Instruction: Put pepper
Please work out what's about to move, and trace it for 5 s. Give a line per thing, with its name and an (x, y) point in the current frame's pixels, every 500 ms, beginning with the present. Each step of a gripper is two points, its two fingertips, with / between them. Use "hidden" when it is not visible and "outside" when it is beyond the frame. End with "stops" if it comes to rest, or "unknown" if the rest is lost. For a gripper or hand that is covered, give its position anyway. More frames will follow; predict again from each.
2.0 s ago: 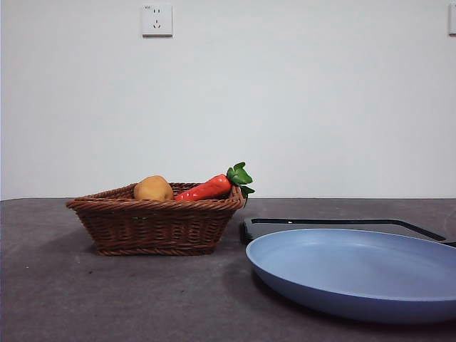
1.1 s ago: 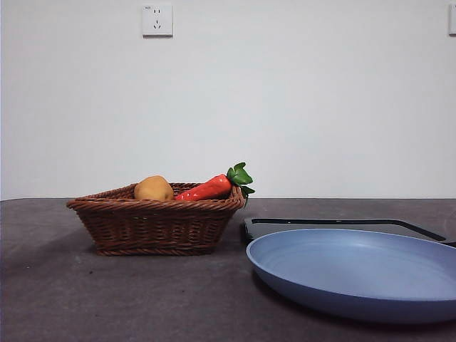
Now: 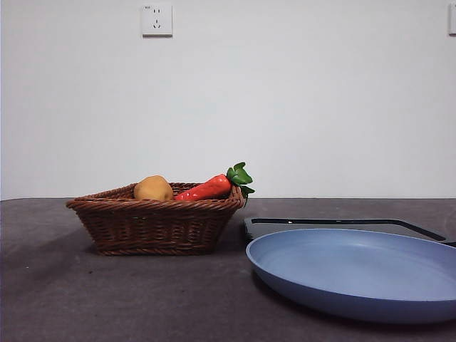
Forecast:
blue plate: (372, 274) (372, 274) (372, 274) (377, 256) (390, 141) (392, 98) (392, 95) (392, 95) (381, 111) (324, 171) (291, 180)
green pepper: hidden hidden hidden hidden hidden hidden hidden hidden (170, 159) (222, 121) (261, 162)
left gripper: outside outside outside outside (118, 122)/(151, 117) (136, 181)/(168, 183) (140, 222)/(167, 227) (140, 221)/(158, 227) (147, 166)/(168, 171) (194, 130)/(218, 135) (226, 169)/(254, 176)
right gripper: outside (413, 196)/(454, 213) (427, 253)/(443, 261) (444, 234)/(452, 240) outside outside outside outside outside (398, 168)/(407, 172) (368, 175)/(377, 179)

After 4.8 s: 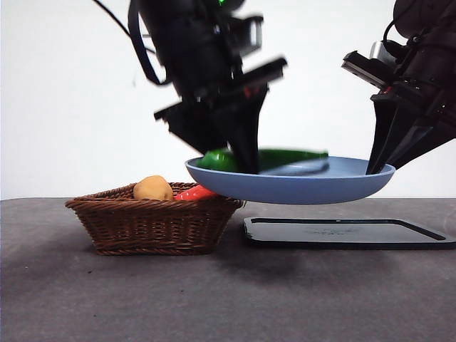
blue plate: (291, 180) (292, 180) (303, 177) (327, 194) (338, 214) (337, 222) stops
green pepper: (259, 160) (265, 166) (278, 166) (309, 185) (324, 206) (323, 214) stops
left gripper: (228, 169)/(253, 175) (223, 170)/(257, 176) (208, 85)/(240, 74) outside outside outside outside outside outside outside outside
right gripper: (368, 175)/(376, 179) (369, 175)/(378, 179) (378, 174)/(386, 178) (394, 192)/(402, 196) (399, 212)/(407, 217) (400, 169)/(418, 178) (413, 9)/(439, 27) outside outside outside outside

